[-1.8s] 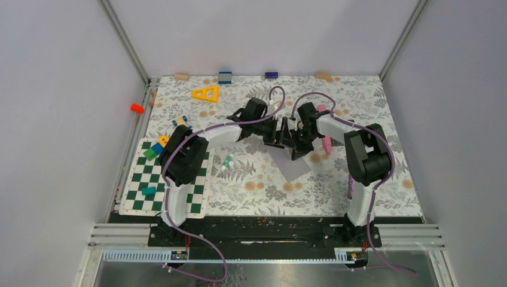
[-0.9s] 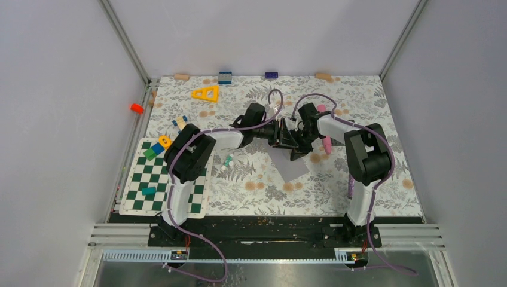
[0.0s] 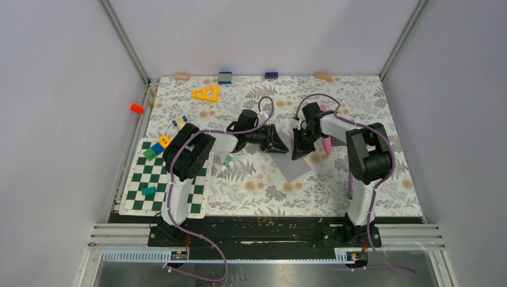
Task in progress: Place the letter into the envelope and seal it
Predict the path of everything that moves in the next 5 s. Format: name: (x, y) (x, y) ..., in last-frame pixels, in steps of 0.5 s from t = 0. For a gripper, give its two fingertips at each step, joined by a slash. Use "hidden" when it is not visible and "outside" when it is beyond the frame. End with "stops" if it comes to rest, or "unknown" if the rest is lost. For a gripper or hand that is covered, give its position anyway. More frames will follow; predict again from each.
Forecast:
lavender envelope: (288, 156) (288, 156) (288, 156) (288, 156) (288, 156) (287, 156) (287, 157) (286, 157) (285, 156) (283, 152) (289, 134)
robot's left gripper: (287, 151)/(288, 150) (284, 156)/(286, 155) (289, 151)/(289, 151) (285, 155)/(286, 155) (286, 155)/(286, 155) (287, 157)/(287, 157) (287, 157)/(287, 157) (287, 158)/(287, 158) (285, 158)/(285, 158) (283, 153)/(285, 151) (272, 132)/(277, 130)
robot's right gripper: (294, 159)/(294, 159) (293, 159)/(293, 159) (293, 159)/(293, 159) (290, 157)/(296, 158) (297, 152)/(310, 155) (290, 161)/(304, 163) (288, 160)/(299, 166) (288, 155)/(295, 160) (289, 154)/(291, 155) (290, 152)/(290, 152) (297, 134)/(297, 134)

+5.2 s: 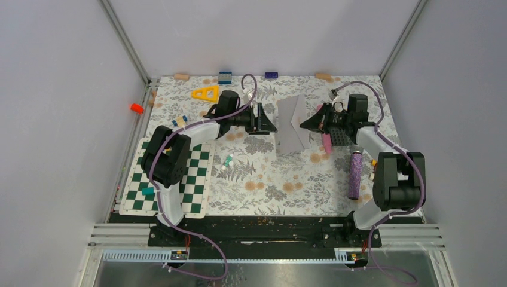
lavender envelope: (292, 125) (290, 124) (284, 127) (283, 129) (283, 131) (287, 134) (289, 138) stops
robot's left gripper: (270, 132)/(277, 130) (276, 128)/(280, 124) (283, 133)/(286, 129) (285, 132)/(287, 129) (285, 131)/(286, 131) (288, 132)/(288, 132) (290, 140)/(290, 140) stops
robot's right gripper: (300, 126)/(300, 126) (298, 125)/(298, 125) (294, 128)/(294, 128) (293, 132)/(293, 132) (291, 133)/(292, 134) (289, 128)/(293, 134) (289, 125)/(290, 129) (288, 130)/(288, 130) stops

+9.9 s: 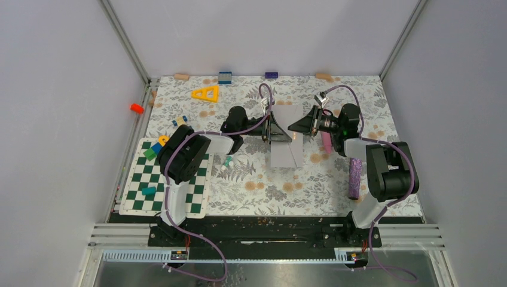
robot's left gripper: (291, 142)/(292, 140) (292, 141)/(292, 140) (289, 138)/(289, 137) (289, 138)/(289, 138) (289, 137)/(289, 137) (290, 138)/(290, 138) (290, 137)/(291, 137) (290, 138)/(290, 138) (289, 137)/(289, 137) stops
robot's right gripper: (288, 127)/(288, 127) (289, 127)/(289, 127) (289, 127)/(289, 127) (289, 128)/(289, 128) (286, 132)/(286, 132) (288, 132)/(288, 132) (294, 126)/(294, 126) (297, 120)/(296, 123) (290, 130)/(290, 132) (288, 139)/(288, 141) (285, 142)/(285, 142)

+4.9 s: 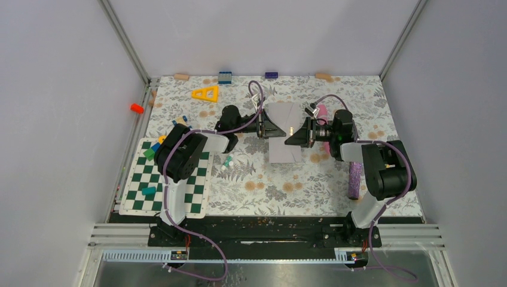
lavender envelope: (284, 132) (284, 132) (284, 132) (282, 136) (280, 147) (277, 156) (275, 158) stops
robot's left gripper: (286, 134)/(286, 134) (286, 134)/(286, 133) (286, 134)/(286, 134) (282, 135)/(285, 130) (250, 124)/(259, 121) (233, 124)/(243, 121) (228, 123)/(238, 121) (228, 125)/(236, 122) (223, 123)/(232, 121) (211, 128)/(224, 131) (205, 131)/(218, 134)
robot's right gripper: (285, 142)/(285, 142) (288, 139)/(288, 142) (290, 133)/(290, 134) (289, 136)/(289, 137) (284, 148)/(285, 149) (282, 148)/(283, 147) (275, 156)/(275, 155) (283, 147)/(286, 138) (293, 164)/(296, 149) (283, 178)/(285, 163) (287, 177)/(288, 162)

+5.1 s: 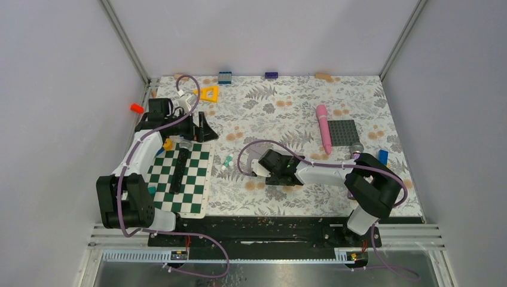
green and white glue stick: (227, 163) (227, 163) hidden hidden hidden hidden hidden hidden (244, 144) (258, 153) (261, 155)
robot's left gripper: (204, 133)/(218, 136) (211, 144)/(226, 152) (216, 154)/(229, 165) (216, 163)/(228, 172) (218, 164)/(227, 171) (221, 163)/(228, 169) (223, 164)/(226, 166) (224, 152)/(226, 155) (242, 147)/(244, 151) (253, 154)/(254, 158) (254, 156)/(255, 160)
robot's right gripper: (288, 176)/(289, 161) (283, 168)/(287, 151) (293, 140)/(310, 124) (296, 139)/(315, 125) (296, 138)/(315, 125) (296, 139)/(315, 125) (296, 139)/(315, 125) (288, 143)/(304, 129) (271, 141)/(279, 140) (267, 142)/(271, 146) (261, 150)/(266, 153)

